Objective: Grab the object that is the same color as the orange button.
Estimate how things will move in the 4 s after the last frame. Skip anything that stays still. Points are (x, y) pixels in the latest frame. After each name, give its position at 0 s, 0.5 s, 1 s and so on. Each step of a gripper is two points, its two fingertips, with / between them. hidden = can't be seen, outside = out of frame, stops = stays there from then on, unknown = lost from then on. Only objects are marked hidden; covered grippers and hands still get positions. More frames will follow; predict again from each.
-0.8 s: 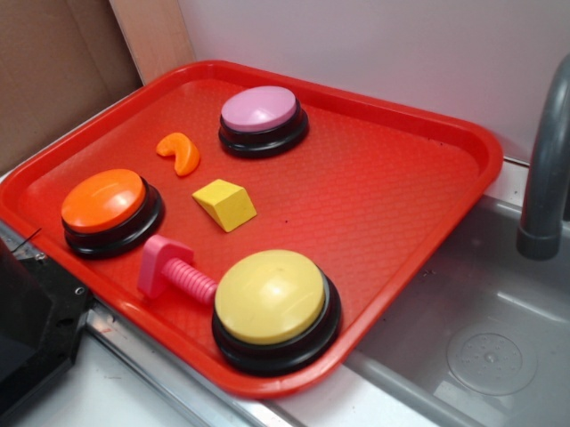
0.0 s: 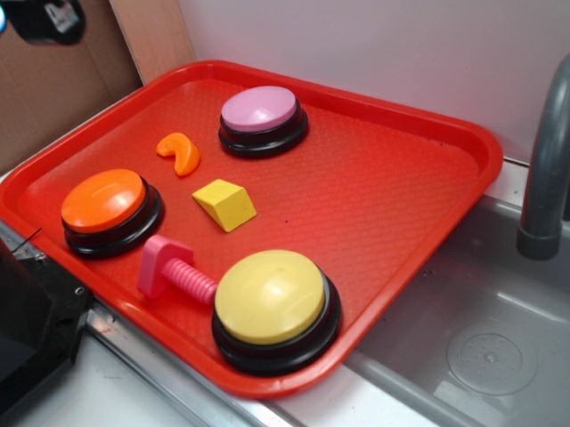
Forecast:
orange toy fruit slice: (179, 153) (179, 153) (179, 153) (179, 153) (183, 152) (183, 151) (181, 149) (182, 116) (183, 96)
robot's right gripper: (3, 51)/(66, 55) (86, 109)/(156, 103) (151, 140)/(215, 135) (165, 162)/(224, 158) (167, 172)/(225, 168) (175, 171)/(219, 165) (178, 170)/(209, 166) (173, 146)/(206, 141) (192, 92)/(230, 90)

